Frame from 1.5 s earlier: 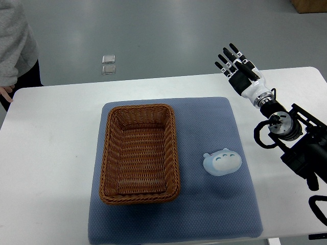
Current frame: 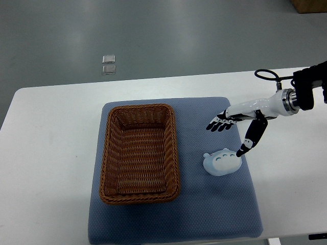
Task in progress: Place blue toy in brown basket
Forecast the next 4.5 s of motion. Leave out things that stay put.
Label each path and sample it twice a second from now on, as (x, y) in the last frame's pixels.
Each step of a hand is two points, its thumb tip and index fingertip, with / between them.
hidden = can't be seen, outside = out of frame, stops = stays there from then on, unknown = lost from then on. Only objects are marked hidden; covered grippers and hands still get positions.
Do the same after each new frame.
light blue plush toy: (222, 163) (222, 163) (221, 163) (213, 151) (195, 122) (148, 123) (129, 141) (129, 151) stops
black and white robot hand: (238, 155)/(207, 129) (234, 173)/(206, 145) (227, 176)/(204, 153) (215, 161)/(200, 142) (196, 126)/(188, 103) (149, 128)/(142, 103) (131, 148)/(120, 123) (137, 161)/(116, 134) (140, 127)/(118, 96) (168, 57)/(165, 31)

